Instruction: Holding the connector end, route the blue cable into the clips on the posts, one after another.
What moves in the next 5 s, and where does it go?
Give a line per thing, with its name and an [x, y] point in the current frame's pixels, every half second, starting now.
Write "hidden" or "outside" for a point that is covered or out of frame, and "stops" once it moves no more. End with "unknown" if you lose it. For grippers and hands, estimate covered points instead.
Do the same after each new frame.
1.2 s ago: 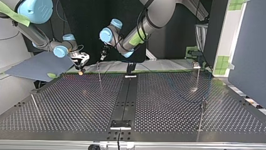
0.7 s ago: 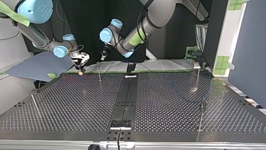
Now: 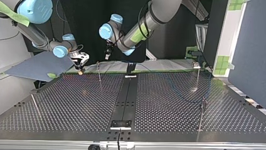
blue cable: [166, 77] [167, 77] [167, 77] [168, 77] [167, 77] [164, 77] [162, 77] [160, 77] stops
robot's left gripper: [108, 56] [112, 63] [121, 70] [124, 70] [128, 62] [134, 54] [141, 44] [144, 38] stops
robot's right gripper: [82, 71] [83, 71] [83, 71] [83, 71] [83, 71] [81, 69] [75, 69] [73, 72] stops

